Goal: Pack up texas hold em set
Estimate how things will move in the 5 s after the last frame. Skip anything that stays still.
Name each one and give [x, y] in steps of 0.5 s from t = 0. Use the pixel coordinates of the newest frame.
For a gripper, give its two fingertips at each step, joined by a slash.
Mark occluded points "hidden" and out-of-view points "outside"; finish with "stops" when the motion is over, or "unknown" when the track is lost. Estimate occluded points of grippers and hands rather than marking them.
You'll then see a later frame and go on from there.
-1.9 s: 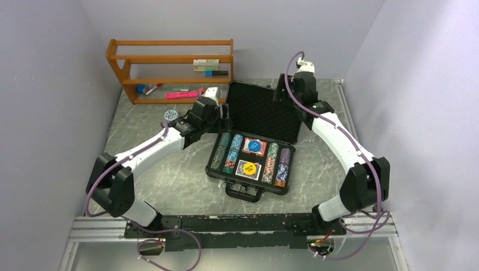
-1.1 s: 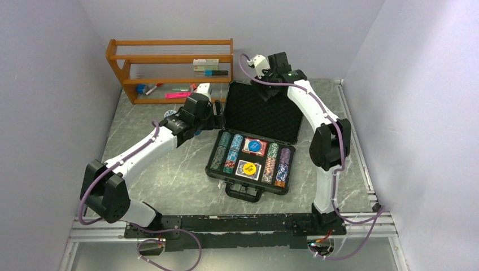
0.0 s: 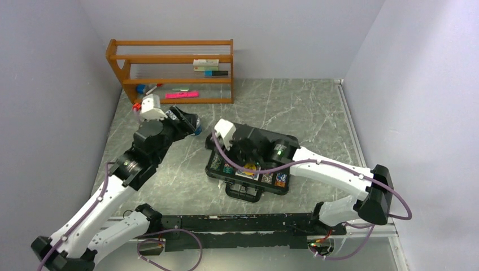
robot's left gripper: [180, 120]/[196, 115] [183, 132]/[198, 128] [219, 149]/[225, 148] [217, 156]/[222, 155] [215, 155]/[220, 154] stops
robot's right gripper: [226, 160]/[233, 150] [228, 183]/[237, 175] [236, 181]/[243, 176] [233, 190]/[239, 185] [232, 201]/[237, 193] [235, 201]/[241, 191] [237, 200]/[243, 190] [239, 195]/[241, 190] [242, 181]/[245, 179] [243, 174]/[244, 174] [247, 187]/[248, 186]

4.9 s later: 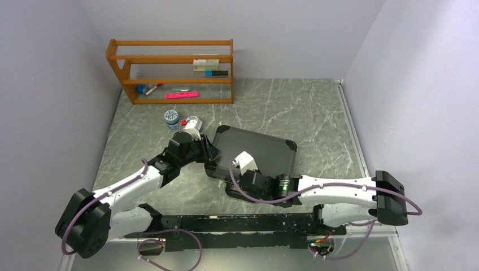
robot's left gripper: [214, 152]/[219, 152] [214, 152]/[219, 152] [213, 152]/[219, 151] [212, 153]/[223, 153] [212, 153]/[223, 153] [203, 160]/[213, 159] [207, 158]/[216, 157] [208, 158]/[215, 157] [206, 159]/[214, 158] stops
robot's right gripper: [246, 185]/[248, 184] [244, 187]/[246, 186] [245, 179]/[247, 179] [242, 180]/[247, 177] [239, 194]/[244, 190] [244, 187]/[248, 185] [244, 188]/[247, 187] [245, 187]/[247, 187] [246, 184]/[248, 184] [245, 181]/[251, 180] [245, 179]/[247, 179]

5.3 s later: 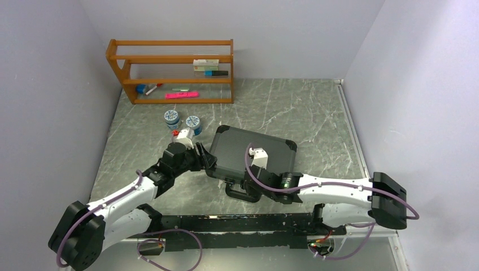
robot's left gripper: [205, 161]/[215, 160] [207, 161]/[216, 160] [207, 161]/[217, 160] [208, 159]/[216, 158] [208, 159]/[217, 157] [207, 160]/[217, 158] [207, 160]/[216, 159] [207, 160]/[216, 159] [198, 162]/[208, 160] [172, 143]/[191, 141] [120, 139]/[146, 134]
robot's right gripper: [244, 185]/[246, 185] [242, 189]/[244, 188] [243, 188]/[244, 188] [244, 187]/[244, 187] [245, 188]/[245, 188] [235, 192]/[237, 190] [243, 190]/[243, 189] [243, 188]/[243, 188] [240, 172]/[240, 172] [240, 151]/[258, 143] [276, 134]/[301, 133]

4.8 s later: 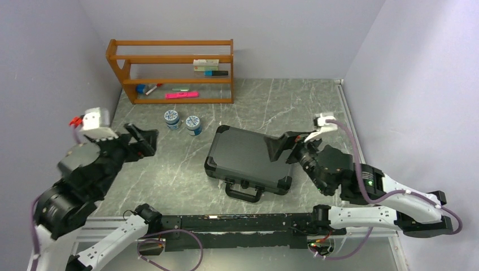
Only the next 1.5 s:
robot's left gripper: [132, 133]/[157, 129] [110, 146]/[136, 141] stops
robot's right gripper: [266, 136]/[290, 132] [286, 136]/[311, 137] [286, 134]/[312, 135] [283, 132]/[309, 133]

